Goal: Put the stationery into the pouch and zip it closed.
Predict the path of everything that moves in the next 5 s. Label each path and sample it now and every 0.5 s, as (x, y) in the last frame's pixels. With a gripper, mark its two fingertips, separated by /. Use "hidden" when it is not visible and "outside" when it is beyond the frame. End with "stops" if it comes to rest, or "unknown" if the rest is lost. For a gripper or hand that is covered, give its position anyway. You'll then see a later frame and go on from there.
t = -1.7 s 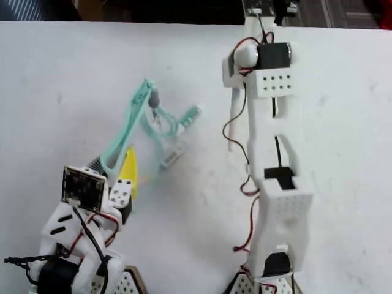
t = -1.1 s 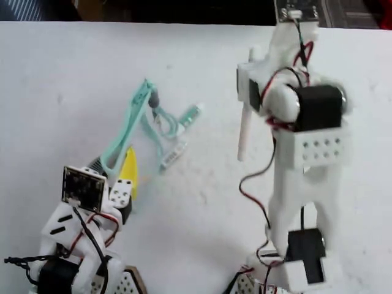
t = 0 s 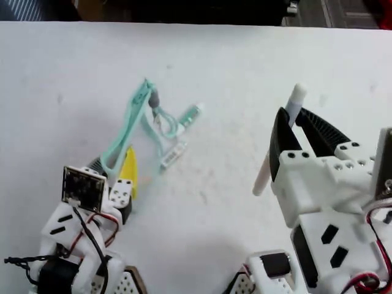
clear pouch with teal zipper: (134, 143) (134, 143) (134, 143) (139, 146) (142, 147) (142, 146) (140, 146) (134, 147) (128, 148) (124, 150) (119, 151)
white and pink pen: (279, 140) (280, 142) (254, 136) (187, 117) (131, 111) (114, 123) (127, 140) (133, 150) (135, 156) (129, 156) (124, 156)
left gripper: (121, 145)/(131, 146) (121, 145)/(131, 146) (121, 145)/(131, 146) (120, 146)/(145, 152) (119, 146)/(153, 156) (119, 146)/(152, 155) (116, 146)/(148, 153) (110, 146)/(143, 148) (105, 145)/(135, 145) (104, 144)/(125, 143) (102, 144)/(115, 142)
right gripper: (282, 108)/(300, 108) (284, 111)/(302, 111) (254, 108)/(274, 105) (181, 93)/(203, 84) (114, 89)/(133, 76) (92, 102)/(107, 88) (126, 110)/(145, 94) (181, 93)/(209, 79) (209, 88)/(242, 76) (196, 102)/(227, 91) (183, 116)/(213, 105)

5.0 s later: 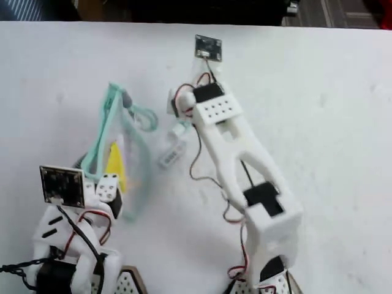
clear pouch with teal zipper: (119, 151) (119, 151) (119, 151) (128, 156) (130, 157) (142, 159) (139, 156) (139, 156) (147, 161) (152, 163) (147, 156)
white and pink pen: (124, 156) (124, 156) (124, 156) (135, 164) (138, 168) hidden hidden hidden hidden hidden hidden
teal and white glue stick: (185, 123) (188, 123) (194, 124) (200, 96) (192, 29) (151, 114) (119, 111) (111, 103) (129, 120) (137, 129) (123, 116)
left gripper: (102, 144)/(115, 142) (102, 144)/(115, 142) (102, 144)/(115, 142) (101, 144)/(138, 144) (111, 149)/(153, 159) (130, 156)/(167, 172) (125, 154)/(160, 173) (125, 154)/(160, 174) (126, 154)/(161, 176) (126, 154)/(161, 177) (124, 154)/(158, 174)
right gripper: (183, 116)/(213, 105) (187, 111)/(210, 111) (194, 108)/(206, 115) (198, 78)/(213, 81) (175, 18)/(203, 8) (129, 111)/(151, 90) (101, 108)/(120, 91) (92, 99)/(110, 83) (111, 116)/(129, 100) (119, 125)/(137, 109) (105, 110)/(122, 94)

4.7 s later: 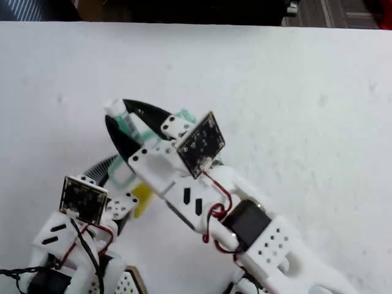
clear pouch with teal zipper: (151, 159) (145, 153) (153, 157) (138, 154) (120, 149) (106, 148) (115, 144) (124, 140) (153, 146) (168, 150) (171, 151)
white and pink pen: hidden hidden hidden hidden (125, 159) (112, 157) (122, 155) (132, 152) (160, 156) (173, 160) (174, 161)
teal and white glue stick: (124, 120) (123, 113) (153, 140) (153, 155) hidden hidden hidden hidden hidden hidden hidden
white eraser with barcode: hidden hidden (176, 156) (176, 156) (176, 156) (178, 154) (185, 152) (191, 149) (198, 146) (210, 141) (213, 140)
left gripper: (124, 154)/(159, 175) (123, 154)/(157, 173) (113, 148)/(149, 163) (109, 146)/(141, 156) (94, 144)/(116, 144) (83, 142)/(96, 139) (93, 140)/(105, 139) (103, 138)/(115, 138) (135, 143)/(147, 144) (152, 145)/(164, 147) (154, 145)/(176, 151)
right gripper: (106, 115)/(123, 99) (105, 107)/(121, 91) (135, 141)/(151, 119) (165, 127)/(190, 107) (197, 118)/(228, 104) (186, 145)/(216, 134) (187, 140)/(213, 133) (187, 135)/(211, 133) (192, 132)/(210, 133) (205, 130)/(220, 132) (208, 129)/(223, 132)

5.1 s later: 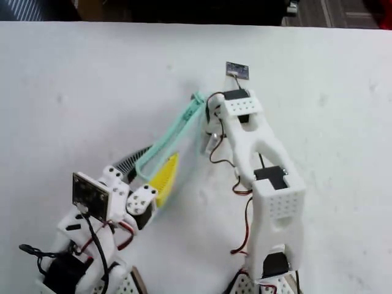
clear pouch with teal zipper: (172, 151) (178, 150) (176, 152) (174, 159) (174, 155) (173, 153) (173, 153) (173, 153) (171, 153) (169, 156) (165, 159)
white eraser with barcode: (213, 140) (213, 140) (210, 122) (203, 75) (175, 109) (159, 130) hidden hidden hidden hidden hidden
left gripper: (154, 145)/(178, 153) (153, 160)/(186, 175) (151, 160)/(182, 172) (149, 159)/(183, 173) (147, 158)/(180, 174) (145, 157)/(178, 175) (144, 157)/(178, 174) (144, 156)/(177, 174) (147, 155)/(169, 170) (150, 153)/(166, 169) (152, 153)/(165, 166)
right gripper: (208, 129)/(223, 132) (208, 129)/(223, 132) (202, 112)/(220, 111) (188, 69)/(213, 60) (160, 104)/(178, 92) (146, 126)/(164, 109) (153, 129)/(179, 105) (160, 131)/(194, 102) (153, 136)/(193, 118) (146, 152)/(187, 132) (139, 155)/(174, 135)

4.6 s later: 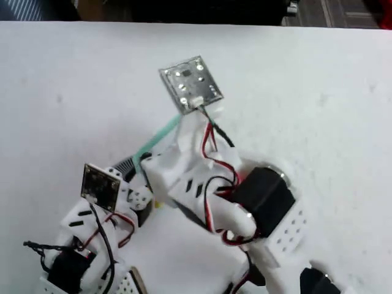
clear pouch with teal zipper: (169, 156) (164, 159) (165, 158) (171, 156) (185, 150) (194, 148) (203, 152) (222, 171) (224, 194) (204, 213) (207, 206)
left gripper: (150, 153)/(165, 169) (153, 154)/(165, 165) (153, 153)/(164, 165) (146, 150)/(161, 161) (129, 143)/(153, 152) (118, 137)/(146, 143) (117, 135)/(142, 138) (117, 135)/(142, 138) (132, 142)/(155, 150) (164, 148)/(184, 159) (167, 162)/(186, 176)
right gripper: (145, 156)/(186, 135) (138, 154)/(171, 135) (150, 148)/(170, 136) (165, 141)/(175, 135) (183, 135)/(191, 129) (193, 136)/(200, 129) (199, 144)/(204, 135) (215, 170)/(217, 161) (214, 199)/(215, 190) (191, 219)/(191, 210) (195, 207)/(194, 198)

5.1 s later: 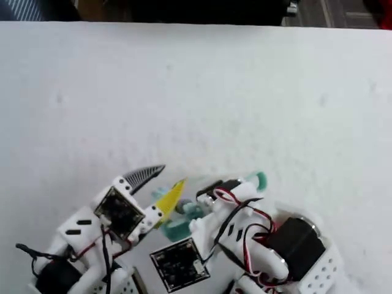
clear pouch with teal zipper: (208, 203) (206, 201) (206, 191) (207, 178) (209, 175) (207, 178) (206, 180) (191, 166) (173, 147) (154, 129) (157, 142)
left gripper: (165, 165)/(185, 179) (160, 173)/(178, 189) (147, 174)/(166, 191) (139, 176)/(157, 202) (135, 192)/(159, 234) (148, 179)/(166, 233) (175, 178)/(181, 222) (170, 169)/(176, 199) (157, 155)/(166, 174) (143, 141)/(156, 148) (162, 156)/(169, 166)
right gripper: (197, 203)/(197, 194) (195, 202)/(194, 193) (194, 192)/(193, 184) (196, 178)/(196, 170) (199, 175)/(199, 166) (196, 176)/(196, 167) (192, 177)/(193, 169) (194, 164)/(205, 145) (198, 146)/(221, 116) (201, 129)/(236, 86) (191, 133)/(223, 96)

